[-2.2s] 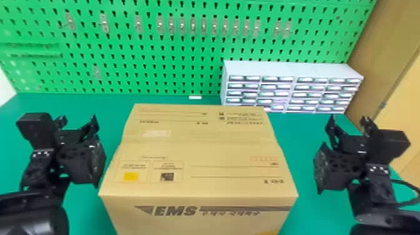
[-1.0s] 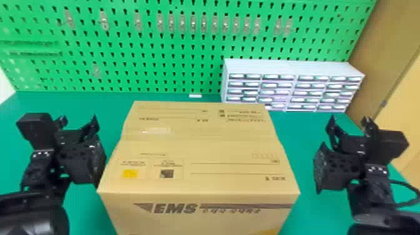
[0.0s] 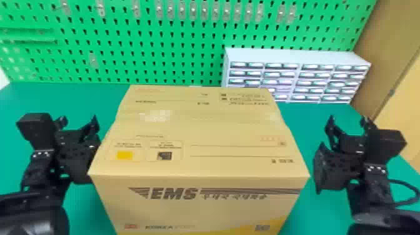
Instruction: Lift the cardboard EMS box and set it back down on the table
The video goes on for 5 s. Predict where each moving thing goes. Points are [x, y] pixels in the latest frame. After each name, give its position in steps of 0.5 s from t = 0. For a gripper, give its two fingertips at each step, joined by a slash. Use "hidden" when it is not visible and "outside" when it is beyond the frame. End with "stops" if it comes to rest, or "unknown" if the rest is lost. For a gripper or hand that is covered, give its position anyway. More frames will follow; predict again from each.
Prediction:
cardboard EMS box: [199, 165] [199, 161] [199, 160] [199, 160] [199, 160] [201, 159] [203, 158] [203, 157] [201, 148] [199, 131] [199, 119]
left gripper: [64, 117]/[95, 116] [64, 117]/[95, 116] [64, 117]/[95, 116] [56, 117]/[88, 116] [75, 119]/[105, 117] [87, 118]/[116, 117] [96, 117]/[125, 117] [99, 116]/[127, 116] [95, 105]/[124, 105] [90, 87]/[120, 87] [88, 74]/[119, 74]
right gripper: [331, 116]/[364, 117] [332, 115]/[365, 117] [333, 114]/[366, 116] [339, 111]/[371, 113] [320, 106]/[352, 106] [308, 103]/[338, 102] [297, 100]/[327, 99] [294, 102]/[324, 101] [293, 95]/[323, 93] [295, 79]/[326, 77] [298, 65]/[330, 64]

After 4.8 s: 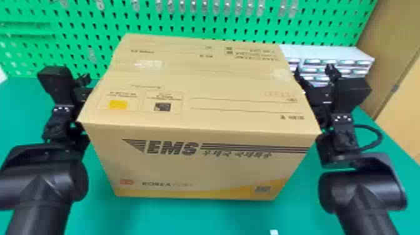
cardboard EMS box: [198, 119] [199, 119] [199, 119] [200, 120] [200, 121] [201, 128] [204, 141] [204, 153] [203, 157] stops
left gripper: [87, 74]/[118, 74] [90, 73]/[120, 73] [90, 73]/[121, 73] [91, 74]/[121, 74] [91, 74]/[121, 74] [94, 80]/[124, 80] [97, 90]/[127, 90] [98, 105]/[127, 105] [81, 109]/[111, 109] [60, 110]/[91, 109] [55, 113]/[87, 111]
right gripper: [297, 66]/[329, 65] [299, 64]/[331, 62] [299, 64]/[331, 62] [299, 64]/[331, 62] [299, 64]/[331, 62] [298, 73]/[330, 71] [297, 86]/[328, 84] [295, 100]/[325, 99] [312, 108]/[343, 108] [335, 115]/[367, 117] [346, 119]/[379, 123]

